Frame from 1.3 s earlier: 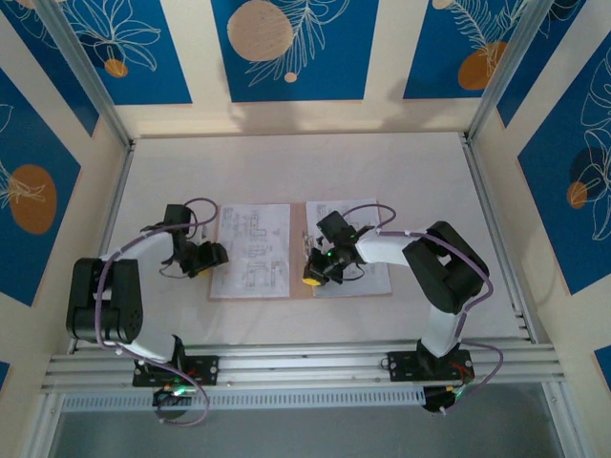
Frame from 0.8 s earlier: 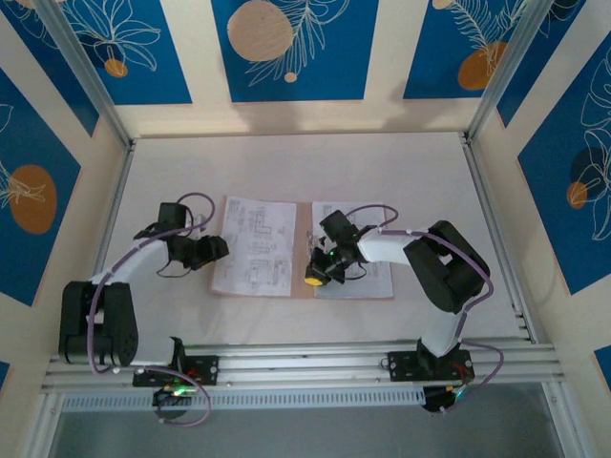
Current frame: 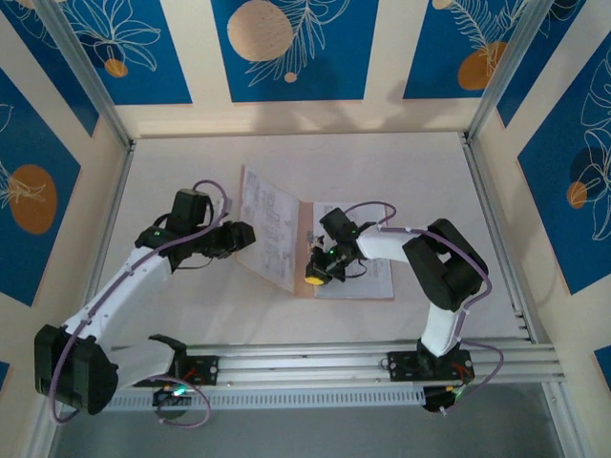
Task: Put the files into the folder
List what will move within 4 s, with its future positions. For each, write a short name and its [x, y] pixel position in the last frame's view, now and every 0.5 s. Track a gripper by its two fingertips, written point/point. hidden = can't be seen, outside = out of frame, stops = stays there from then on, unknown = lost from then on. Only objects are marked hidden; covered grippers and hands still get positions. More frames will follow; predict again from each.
pink folder with papers: [313, 243] [337, 244] [350, 245] stops
robot's left gripper: [248, 243]/[257, 239] [284, 242]/[299, 241] [338, 238]/[360, 240] [370, 261]/[395, 263] [322, 218]/[349, 211] [227, 218]/[263, 215] [187, 227]/[224, 229] [164, 229]/[200, 227] [175, 224]/[209, 223]
robot's right gripper: [307, 279]/[309, 280] [339, 240]/[346, 245] [397, 242]/[406, 250] [411, 253]/[429, 266] [410, 215]/[441, 233] [399, 229]/[431, 235] [396, 217]/[427, 220] [390, 209]/[421, 210] [390, 210]/[421, 212]

